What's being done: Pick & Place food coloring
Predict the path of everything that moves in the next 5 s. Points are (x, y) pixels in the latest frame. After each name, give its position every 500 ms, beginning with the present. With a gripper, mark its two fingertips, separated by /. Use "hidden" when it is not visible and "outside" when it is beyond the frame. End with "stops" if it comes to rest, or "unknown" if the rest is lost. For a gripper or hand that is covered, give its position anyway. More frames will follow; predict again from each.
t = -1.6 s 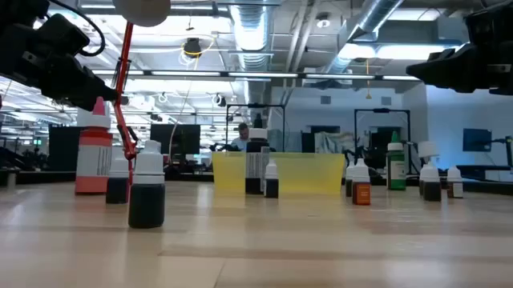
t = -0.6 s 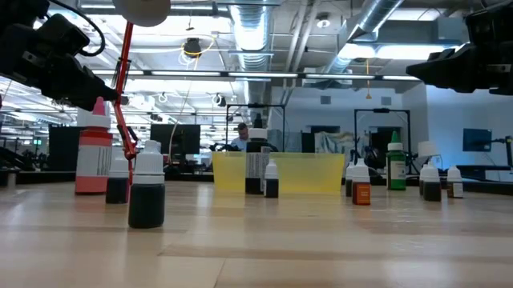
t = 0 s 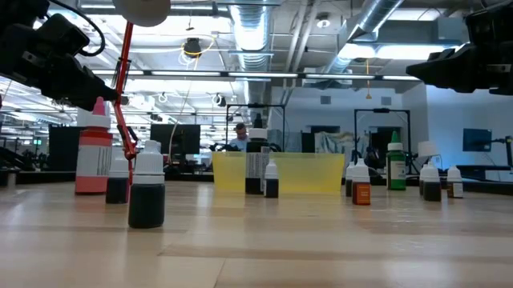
robot's left gripper: (116, 99)/(116, 99) (116, 99)/(116, 99) (116, 99)/(116, 99) (119, 93)/(119, 93) (129, 81)/(129, 81) (133, 69)/(133, 69) (135, 56)/(135, 56) (136, 65)/(136, 65) (132, 85)/(132, 85) (131, 88)/(131, 88) (133, 74)/(133, 74)
robot's right gripper: (407, 73)/(407, 73) (407, 73)/(407, 73) (407, 73)/(407, 73) (407, 73)/(407, 73) (407, 73)/(407, 73) (407, 71)/(407, 71) (408, 29)/(408, 29) (399, 54)/(399, 54) (401, 49)/(401, 49) (402, 57)/(408, 61) (388, 77)/(401, 84)

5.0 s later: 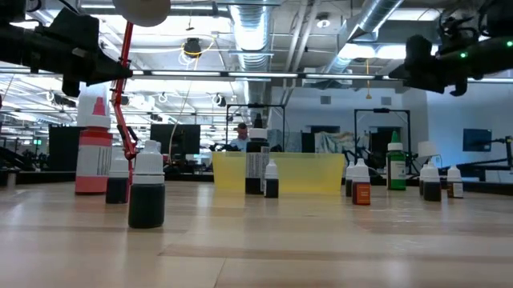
large green food coloring bottle: (396, 163) (396, 163) (396, 163) (394, 163) (392, 163) (389, 163) (388, 163) (390, 163) (392, 163) (362, 137) (317, 134)
robot's left gripper: (133, 74)/(133, 74) (133, 76)/(133, 76) (132, 79)/(132, 79) (131, 86)/(131, 86) stops
robot's right gripper: (388, 77)/(401, 84) (391, 102)/(406, 108) (385, 116)/(400, 123) (385, 149)/(400, 151) (384, 157)/(396, 158) (378, 145)/(384, 145) (379, 147)/(390, 147) (387, 148)/(394, 148) (388, 153)/(393, 152) (357, 123)/(361, 123) (312, 118)/(316, 118)

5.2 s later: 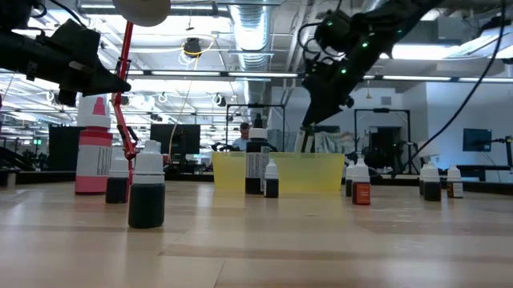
large green food coloring bottle: (305, 142) (309, 162) stops
robot's right gripper: (304, 127)/(308, 127) (305, 153)/(310, 152) (308, 154)/(315, 151) (299, 134)/(308, 131) (288, 98)/(293, 98) (270, 72)/(274, 75) (243, 80)/(253, 87) (241, 107)/(254, 114) (248, 147)/(260, 151) (256, 140)/(265, 143) (250, 137)/(254, 139)

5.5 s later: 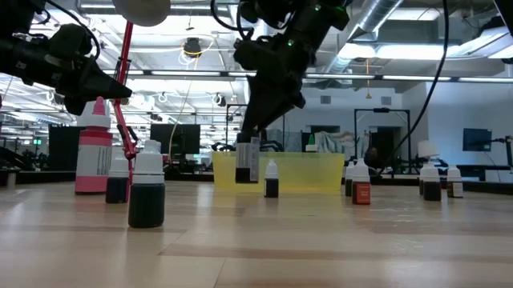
large black food coloring bottle: (248, 149) (263, 122) (286, 132) (307, 140) (314, 151) (321, 162) (317, 162) stops
robot's right gripper: (249, 130)/(253, 132) (258, 95)/(261, 96) (286, 123)/(289, 124) (307, 126)/(312, 127) (311, 148)/(317, 148) (318, 149)/(324, 149) (316, 144)/(321, 144) (311, 151)/(317, 151) (313, 147)/(322, 147) (330, 114)/(341, 113) (414, 117)/(409, 113)

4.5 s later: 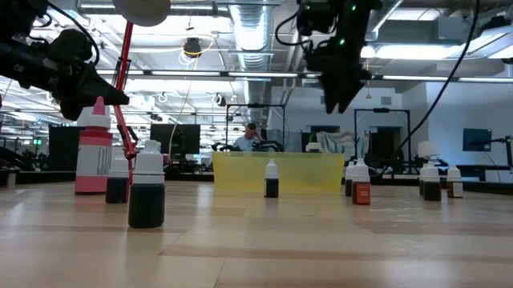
small dark bottle with white cap: (272, 180) (272, 180) (272, 180) (272, 180) (272, 180) (272, 180) (271, 180) (269, 180) (252, 151) (243, 130) (247, 140)
robot's left gripper: (128, 103)/(128, 103) (127, 102)/(127, 102) (130, 95)/(130, 95) (126, 91)/(126, 91) (125, 93)/(125, 93) (124, 96)/(124, 96) (124, 97)/(124, 97) (124, 97)/(124, 97) (125, 95)/(125, 95) (127, 97)/(127, 97) (129, 100)/(129, 100)
robot's right gripper: (330, 114)/(341, 113) (414, 117)/(409, 113) (395, 123)/(394, 121) (298, 93)/(306, 106) (266, 137)/(270, 142) (267, 169)/(271, 171) (270, 172)/(273, 175) (270, 171)/(272, 172) (258, 150)/(260, 151) (235, 116)/(237, 117) (247, 135)/(250, 136)

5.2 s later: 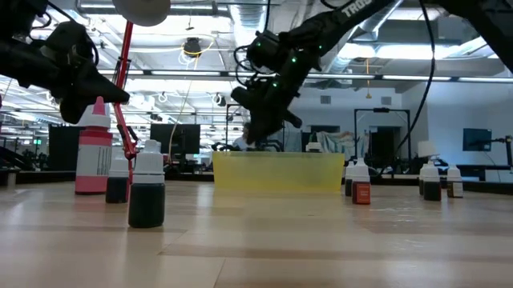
robot's left gripper: (128, 99)/(128, 99) (127, 98)/(127, 98) (127, 97)/(127, 97) (127, 97)/(127, 97) (127, 97)/(127, 97) (127, 97)/(127, 97) (127, 97)/(127, 97) (127, 97)/(127, 97) (127, 97)/(127, 97) (127, 97)/(127, 97) (129, 56)/(126, 52)
robot's right gripper: (249, 143)/(251, 144) (245, 143)/(247, 144) (249, 146)/(252, 146) (244, 152)/(247, 153) (244, 152)/(246, 152) (250, 154)/(252, 154) (269, 163)/(270, 163) (268, 169)/(268, 169) (268, 169)/(269, 169) (272, 162)/(274, 162) (273, 95)/(277, 97)

